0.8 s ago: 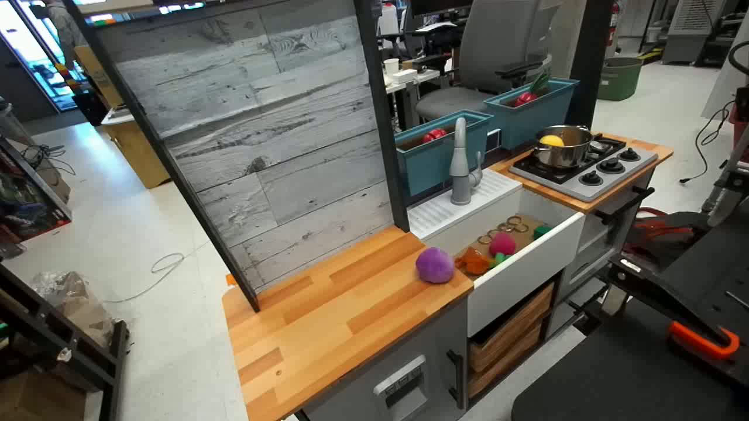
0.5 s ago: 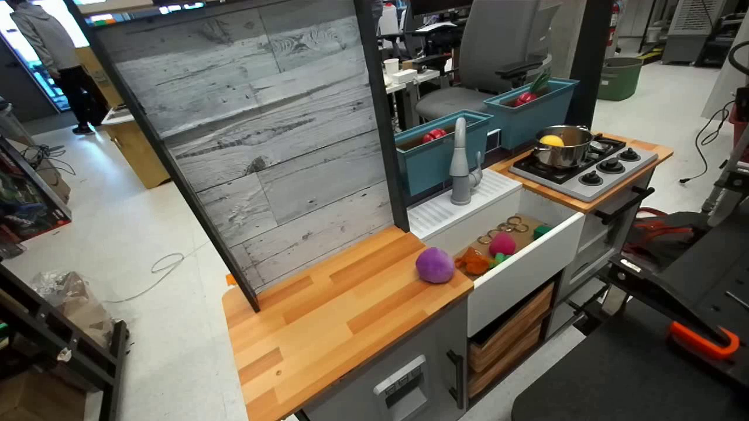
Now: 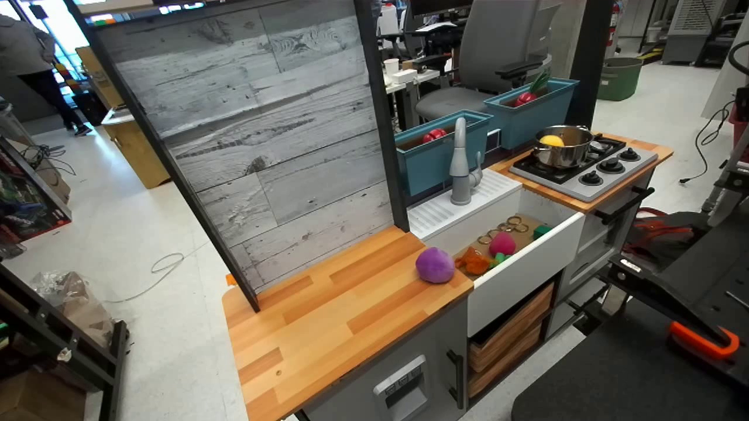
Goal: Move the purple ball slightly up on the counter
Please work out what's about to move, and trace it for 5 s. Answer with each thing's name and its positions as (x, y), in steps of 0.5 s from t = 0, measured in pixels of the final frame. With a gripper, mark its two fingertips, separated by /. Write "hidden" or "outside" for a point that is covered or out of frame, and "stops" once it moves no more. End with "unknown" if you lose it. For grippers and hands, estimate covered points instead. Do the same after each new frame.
purple plush ball: (435, 265) (435, 265) (435, 265) (435, 265) (435, 265) (435, 265) (435, 265) (435, 265) (433, 266) (416, 268) (403, 239)
black robot gripper: outside outside outside (508, 80)/(558, 43) (479, 146)/(526, 111) (447, 217)/(491, 183) (420, 279)/(461, 246) (421, 281)/(459, 250) (419, 282)/(449, 254) (405, 277)/(422, 256) (394, 245)/(407, 229)

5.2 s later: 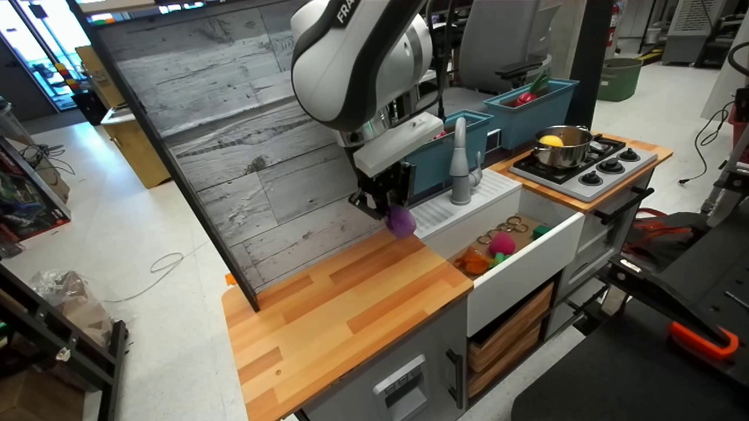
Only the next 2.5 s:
purple plush ball: (399, 221) (412, 238) (418, 246) stops
black robot gripper: (390, 227)/(404, 212) (402, 243)/(416, 229) (407, 252)/(423, 237) (406, 257)/(437, 231) (407, 251)/(439, 218) (406, 237)/(443, 201)

